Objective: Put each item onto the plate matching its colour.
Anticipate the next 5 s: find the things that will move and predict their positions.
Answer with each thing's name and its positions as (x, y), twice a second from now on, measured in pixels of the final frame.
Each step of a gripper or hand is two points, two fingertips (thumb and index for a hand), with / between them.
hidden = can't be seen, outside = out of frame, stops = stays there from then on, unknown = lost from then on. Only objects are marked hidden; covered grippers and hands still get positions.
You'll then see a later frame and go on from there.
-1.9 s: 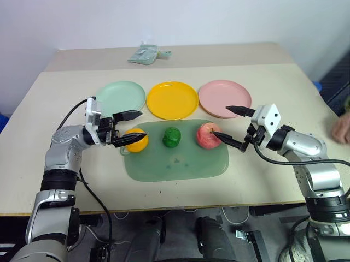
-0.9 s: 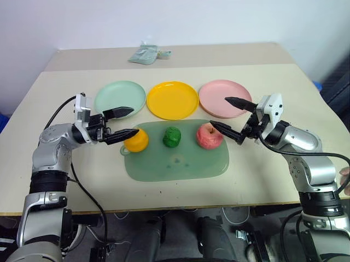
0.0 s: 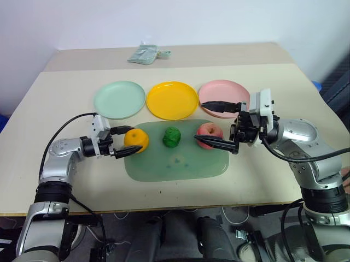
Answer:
orange: (136, 140) (138, 98) (164, 95) (190, 92) (189, 97) stops
left gripper: (135, 128)/(143, 147) (133, 90)/(147, 104) (150, 84)/(165, 96) (168, 78)/(184, 87) (165, 109)/(170, 128) (171, 122)/(174, 140) (163, 103)/(166, 111) (165, 110)/(170, 126) (173, 115)/(178, 135) (172, 107)/(178, 122) (166, 95)/(173, 107)
right gripper: (200, 105)/(193, 136) (204, 100)/(194, 131) (209, 88)/(195, 116) (214, 77)/(196, 101) (216, 104)/(207, 133) (218, 114)/(210, 142) (218, 113)/(210, 141) (218, 110)/(210, 138) (219, 108)/(209, 136) (219, 106)/(209, 133) (220, 104)/(209, 132)
human hand: (341, 172)/(343, 185) (341, 185)/(344, 192) outside outside outside outside outside outside outside outside outside

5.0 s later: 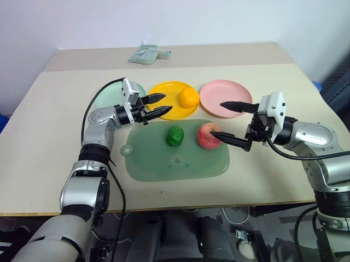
green lime: (174, 136) (175, 134) (175, 130) (146, 103) (120, 95) (115, 104) (118, 105) (119, 105) (119, 105) (116, 106) (115, 106)
red apple: (211, 136) (211, 136) (211, 136) (211, 136) (211, 136) (208, 135) (210, 136) (210, 136) (221, 103) (225, 99) (224, 101)
left gripper: (166, 95)/(173, 107) (174, 113)/(178, 135) (176, 117)/(181, 136) (143, 95)/(156, 105) (114, 88)/(133, 87) (134, 106)/(145, 115) (149, 122)/(153, 143) (147, 127)/(150, 150) (151, 116)/(158, 138) (159, 106)/(172, 126) (154, 117)/(162, 138)
right gripper: (220, 104)/(209, 132) (219, 105)/(209, 133) (219, 108)/(209, 136) (213, 106)/(202, 133) (209, 103)/(197, 129) (211, 106)/(198, 129) (209, 112)/(197, 133) (208, 121)/(198, 139) (222, 90)/(208, 106) (223, 91)/(212, 98) (221, 93)/(207, 111)

